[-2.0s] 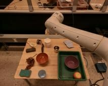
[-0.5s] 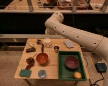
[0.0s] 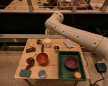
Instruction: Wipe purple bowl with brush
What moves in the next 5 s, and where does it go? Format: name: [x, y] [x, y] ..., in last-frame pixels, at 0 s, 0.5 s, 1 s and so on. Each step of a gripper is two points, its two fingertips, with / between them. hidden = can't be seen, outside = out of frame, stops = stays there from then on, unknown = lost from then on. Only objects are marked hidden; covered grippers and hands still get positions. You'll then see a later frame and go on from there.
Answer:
robot's right gripper: [56, 34]/[46, 34] [55, 37]/[45, 38] [53, 47]/[44, 47] [53, 48]/[43, 48] [53, 48]/[43, 47] [51, 42]/[42, 42] [49, 41]/[41, 41] [49, 40]/[41, 41] [48, 41]/[40, 42] [47, 44]/[38, 45] [46, 45]/[38, 46]

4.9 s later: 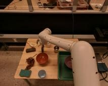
robot's right gripper: [46, 45]/[38, 46] [46, 45]/[38, 46] [46, 45]/[38, 46] [46, 45]/[38, 46] [46, 46]/[38, 47] [43, 47]/[41, 47] [43, 47]/[41, 47] [43, 47]/[40, 47] stops

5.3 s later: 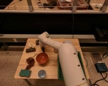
black-handled dish brush: [40, 46] [41, 45] [42, 40] [47, 37] [54, 37] [56, 38] [60, 42] [70, 50] [77, 58] [79, 60] [81, 62]
robot's right gripper: [43, 47]/[42, 47] [43, 47]/[42, 47] [44, 42]/[43, 42] [49, 38]/[48, 39] [59, 40]/[58, 40] [58, 40]/[58, 40] [61, 43]/[61, 43] [73, 53]/[72, 53] [79, 59]/[78, 59] [80, 60]/[79, 60] [85, 65]/[84, 65]

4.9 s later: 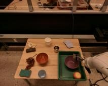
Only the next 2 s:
black-handled dish brush: [81, 62] [82, 63] [81, 67] [80, 69] [79, 70]
robot's right gripper: [84, 64]/[83, 63] [85, 65]/[84, 65] [84, 69]/[83, 69] [82, 72]/[82, 72] [82, 72]/[82, 72]

